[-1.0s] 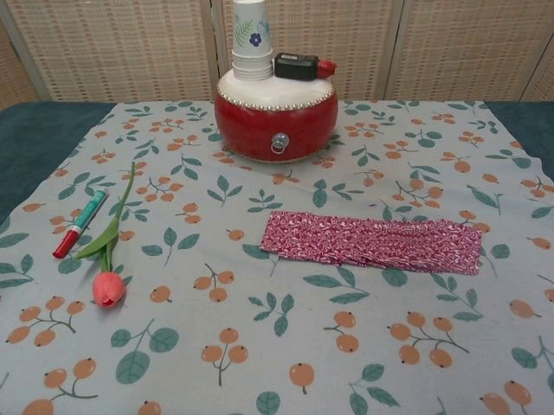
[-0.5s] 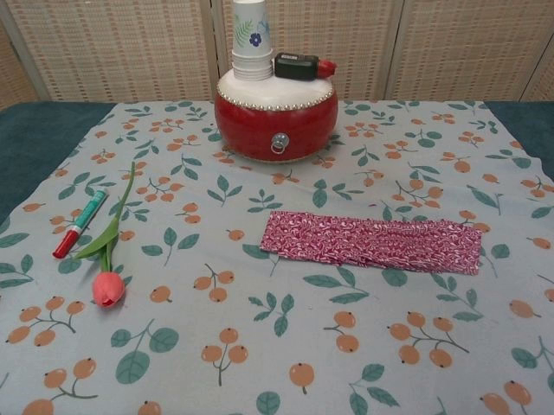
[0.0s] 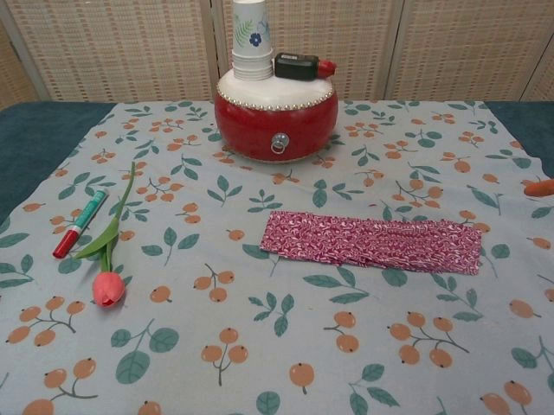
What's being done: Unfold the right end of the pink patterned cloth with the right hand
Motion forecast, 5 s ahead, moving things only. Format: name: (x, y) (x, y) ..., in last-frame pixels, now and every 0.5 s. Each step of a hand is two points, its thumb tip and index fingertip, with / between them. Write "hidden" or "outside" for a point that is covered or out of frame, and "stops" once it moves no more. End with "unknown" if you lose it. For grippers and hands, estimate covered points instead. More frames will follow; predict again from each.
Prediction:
pink patterned card: (461, 249) (461, 249) (461, 249) (470, 247) (491, 245) (491, 245) (500, 244) (500, 244) (503, 242) (514, 239) (518, 239)
right robot hand: (552, 238)/(525, 191) (537, 262)/(467, 229) (521, 265)/(458, 239) (530, 271)/(470, 250) (552, 275)/(522, 250) (540, 258)/(480, 241) (552, 266)/(502, 245) (552, 259)/(511, 235) (552, 265)/(503, 242) (552, 259)/(520, 235) (542, 255)/(501, 232)

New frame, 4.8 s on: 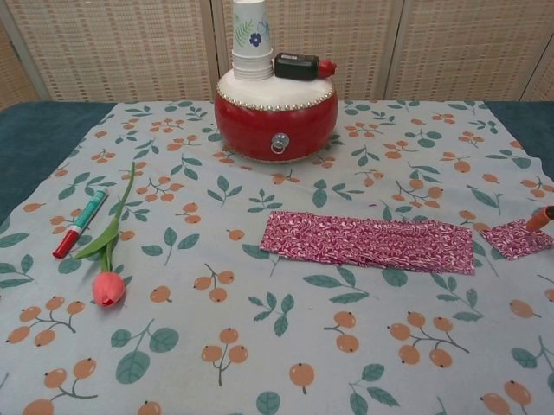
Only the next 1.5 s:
pink patterned card: (454, 249) (454, 249) (457, 251) (488, 274)
right robot hand: (552, 254)/(528, 229) (525, 255)/(461, 236) (525, 270)/(467, 255) (552, 278)/(493, 267)

